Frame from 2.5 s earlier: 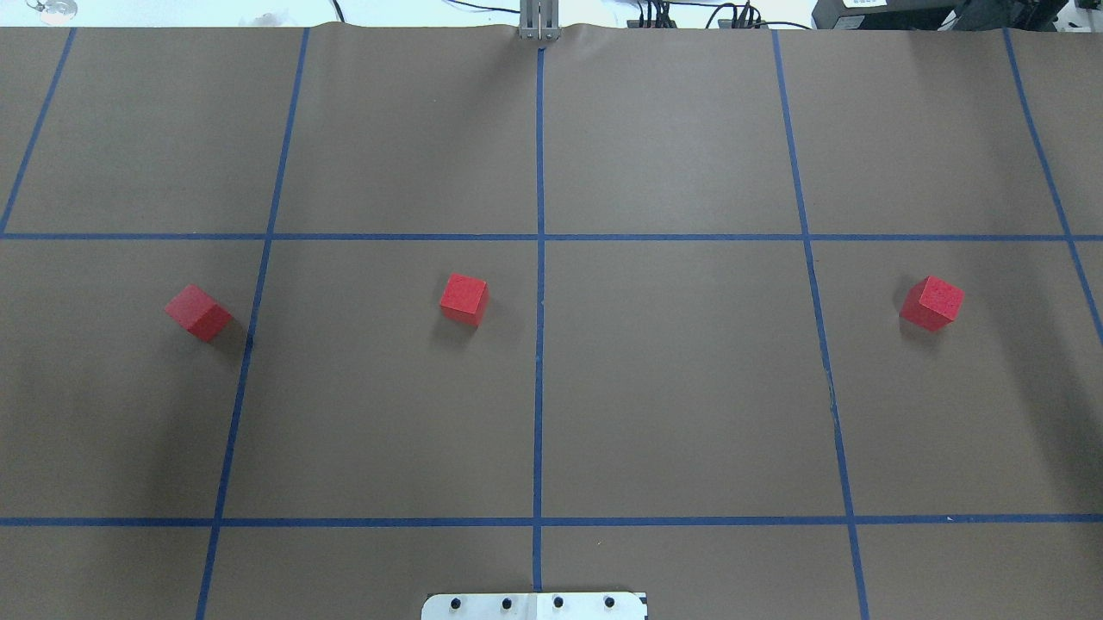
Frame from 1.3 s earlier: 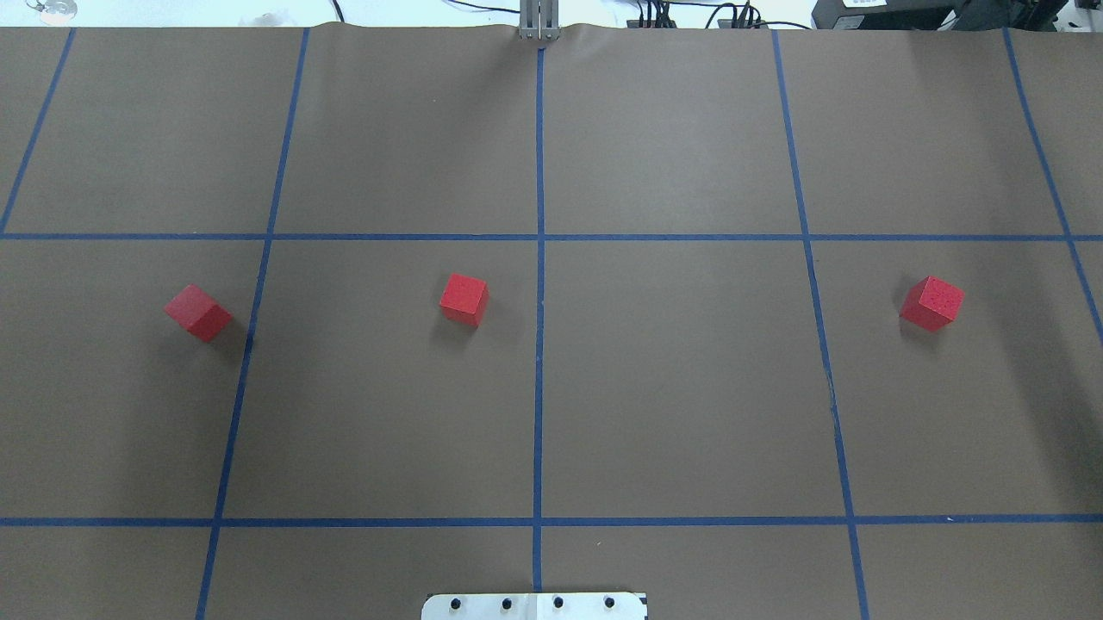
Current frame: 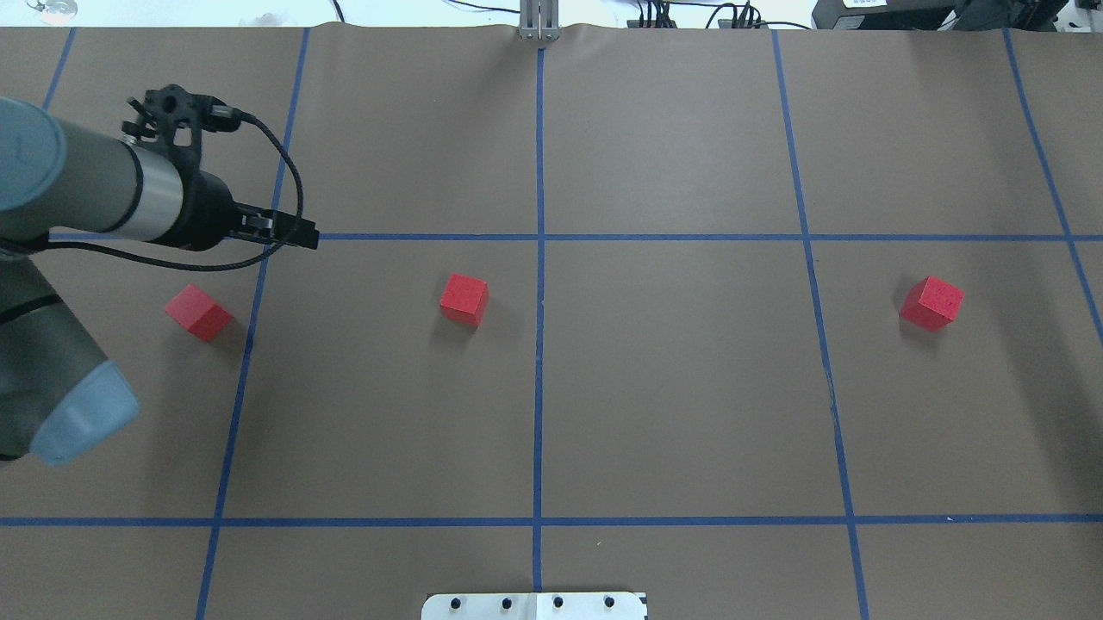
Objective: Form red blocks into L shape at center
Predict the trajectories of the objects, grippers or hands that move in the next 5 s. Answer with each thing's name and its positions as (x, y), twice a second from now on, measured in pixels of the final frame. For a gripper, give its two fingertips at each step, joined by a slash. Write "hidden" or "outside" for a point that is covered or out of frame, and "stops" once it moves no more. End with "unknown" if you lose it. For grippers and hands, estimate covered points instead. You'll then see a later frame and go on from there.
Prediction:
red cube: (464, 300) (464, 300) (464, 300) (464, 300) (464, 300) (464, 300) (468, 300) (487, 286) (533, 280) stops
robot's left gripper: (274, 240)/(339, 250) (380, 281)/(444, 292) (424, 284)/(487, 296) (429, 288)/(491, 300) (438, 293)/(499, 305) (434, 297)/(494, 310) (446, 299)/(501, 310) (470, 286)/(506, 290) (517, 276)/(553, 273) stops

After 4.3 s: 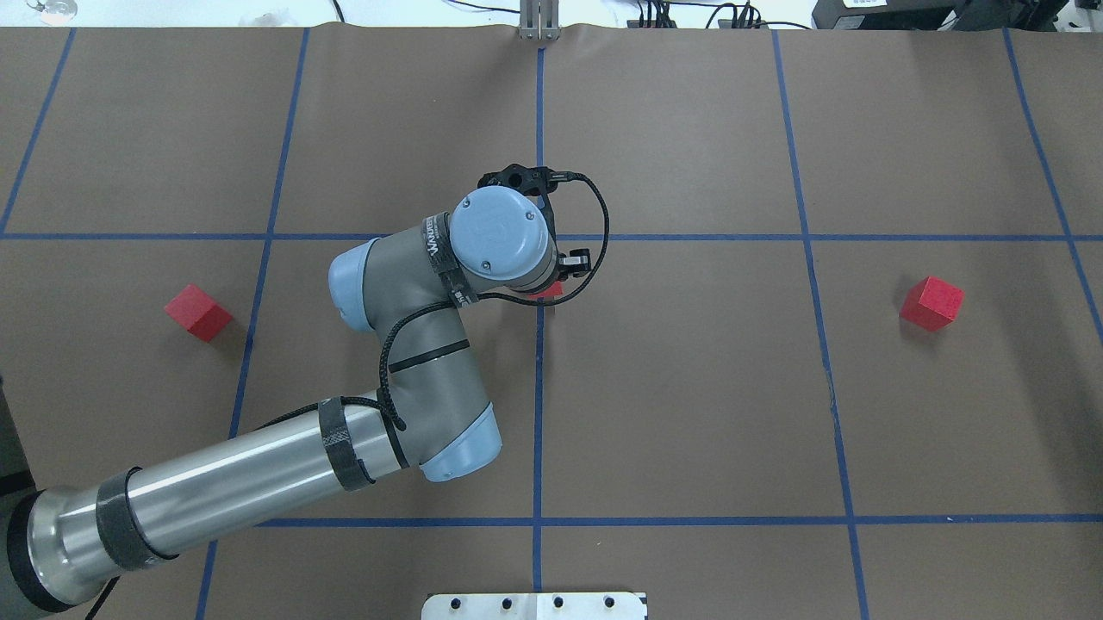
robot's left gripper: (524, 277)/(560, 273) (518, 280)/(553, 277) (505, 282)/(555, 278) (501, 261)/(564, 255) (407, 215)/(475, 213) (275, 180)/(345, 184) (249, 178)/(319, 181) stops
robot's right gripper: outside outside outside outside (1090, 251)/outside (974, 306)/(1010, 270) (940, 321)/(975, 280) (927, 314)/(962, 274) (925, 324)/(960, 285) (917, 325)/(944, 293) (921, 313)/(939, 290)

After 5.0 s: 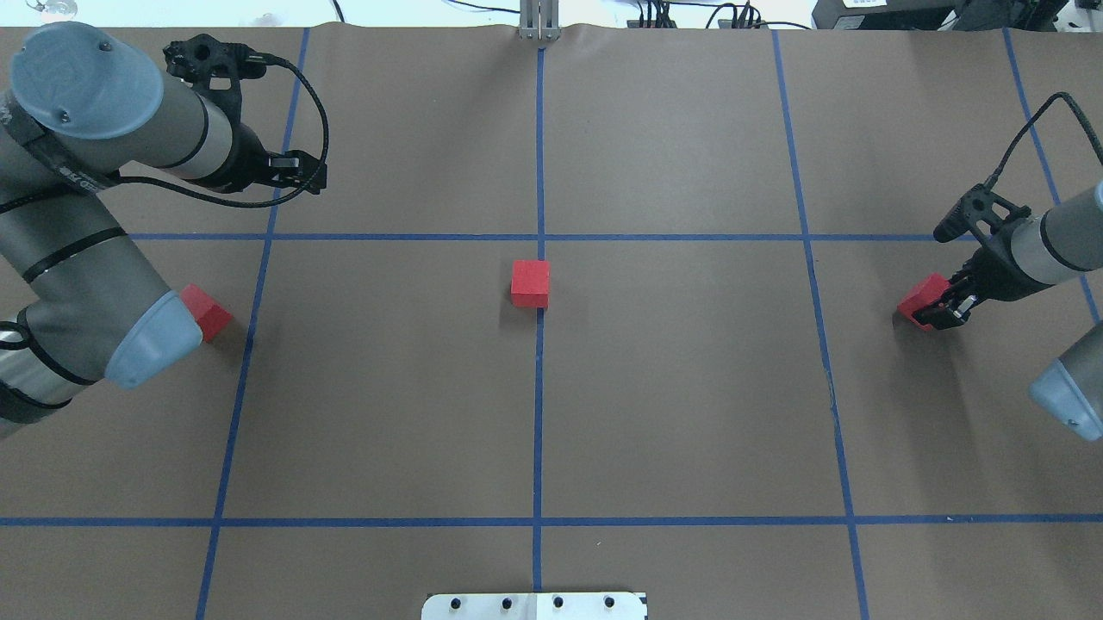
red cube: (927, 303) (868, 271) (785, 257) (651, 279) (574, 321) (534, 344) (529, 344) (533, 339) hidden hidden hidden
robot's left gripper: (244, 183)/(315, 186) (216, 167)/(287, 176) (139, 152)/(209, 164) (116, 158)/(187, 171) (113, 165)/(183, 177) stops
robot's right gripper: (921, 311)/(940, 288) (891, 276)/(914, 259) (759, 265)/(788, 255) (629, 282)/(666, 278) (545, 331)/(585, 331) (506, 351)/(545, 354) (513, 349)/(550, 351) (515, 340)/(552, 342) (512, 333)/(548, 334) stops

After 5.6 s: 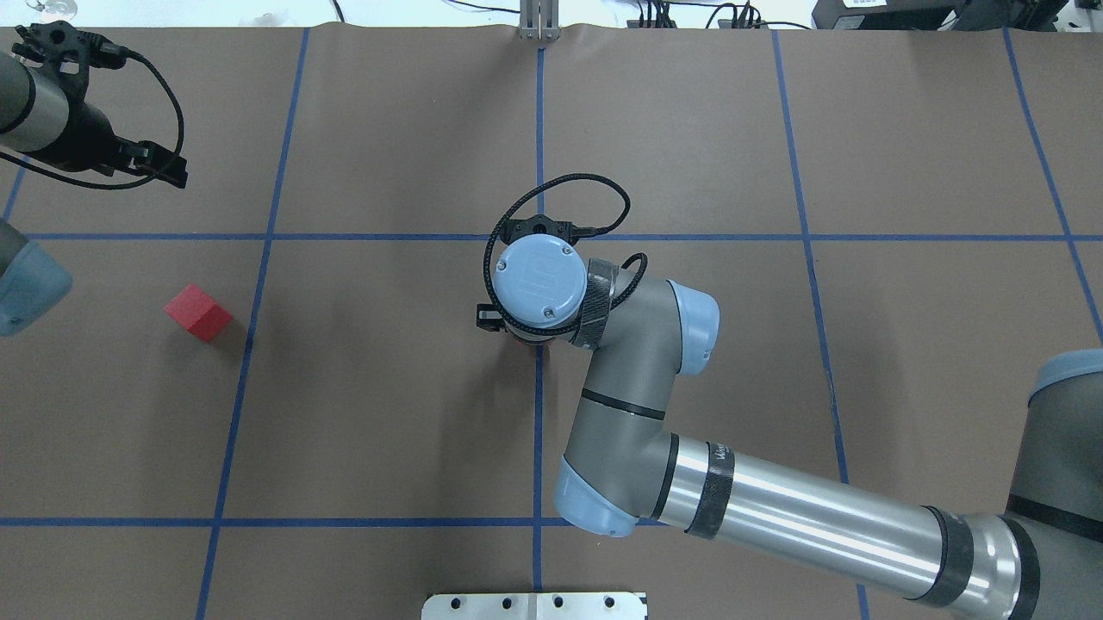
robot's left gripper: (115, 168)/(182, 181) (116, 168)/(183, 180) (117, 169)/(185, 179) (138, 207)/(202, 212) (125, 256)/(191, 249) (137, 267)/(200, 275) (170, 265)/(227, 290) (169, 267)/(222, 296) (166, 267)/(219, 297) (170, 275)/(223, 306) (175, 287)/(228, 317)
robot's right gripper: (519, 326)/(556, 327) (513, 324)/(565, 324) (505, 307)/(568, 308) (529, 268)/(596, 273) (583, 242)/(651, 248) (607, 242)/(673, 245) (634, 236)/(700, 232) stops

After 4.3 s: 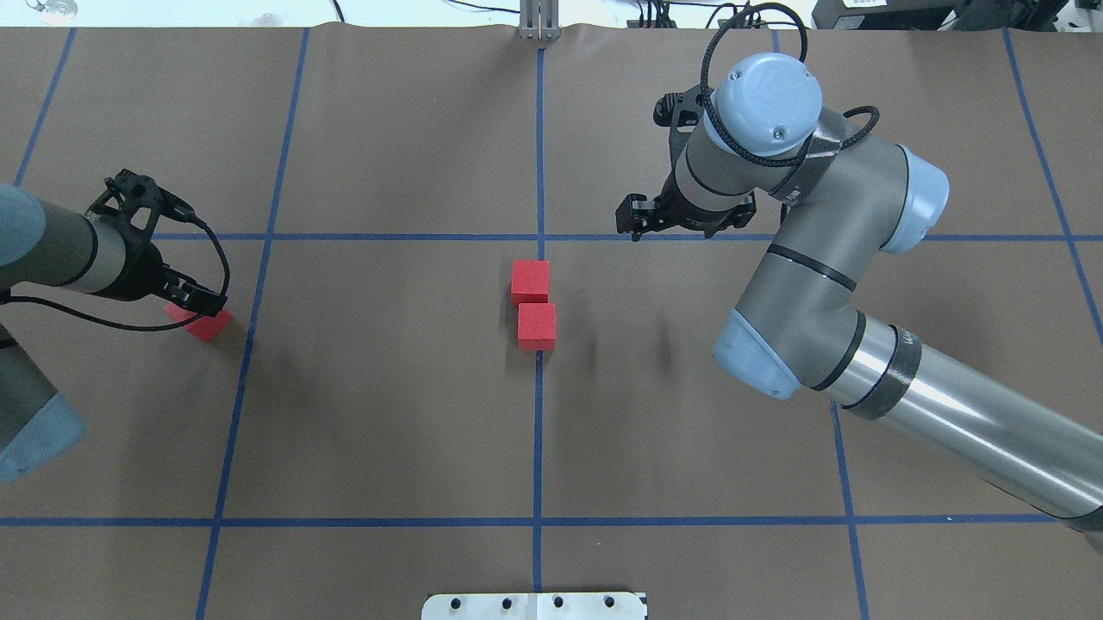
red cube: (198, 313) (198, 313) (198, 314) (201, 315) (216, 308) (241, 298) (302, 285) (363, 271) (422, 260) (448, 267) (470, 273)
robot's left gripper: (168, 272)/(221, 302) (174, 284)/(226, 314) (178, 289)/(230, 320) (193, 292)/(234, 317) (205, 295)/(235, 313) (239, 278)/(275, 287) (276, 271)/(314, 256) (340, 282)/(361, 250) (410, 273)/(418, 239) (429, 283)/(435, 249) (450, 291)/(455, 258)
robot's right gripper: (637, 235)/(703, 232) (637, 235)/(703, 231) (638, 235)/(704, 232) (641, 237)/(707, 234) (642, 237)/(708, 234) (649, 231)/(715, 227) (704, 210)/(769, 203) (796, 215)/(860, 202) (827, 235)/(889, 219) stops

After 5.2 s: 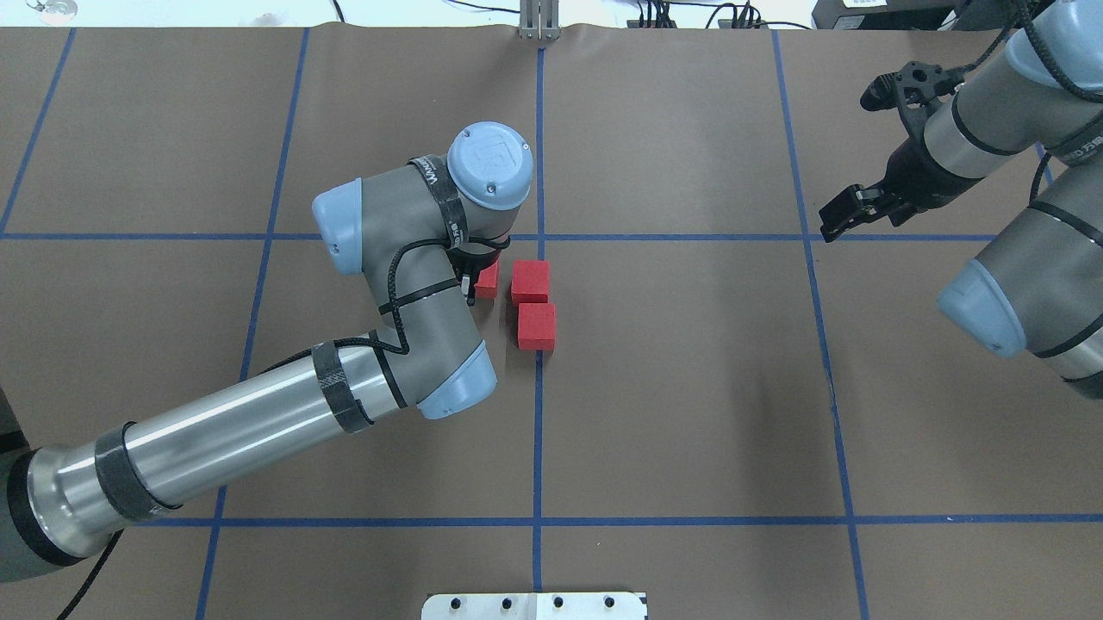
red cube: (479, 276) (491, 283) (498, 288) stops
robot's left gripper: (461, 293)/(465, 259) (473, 300)/(477, 266) (478, 305)/(482, 271) (481, 309)/(485, 275) (477, 316)/(484, 268) (473, 317)/(481, 259) (458, 312)/(471, 254) (432, 317)/(447, 271) (446, 302)/(446, 302) (454, 300)/(454, 300) (467, 301)/(467, 301)

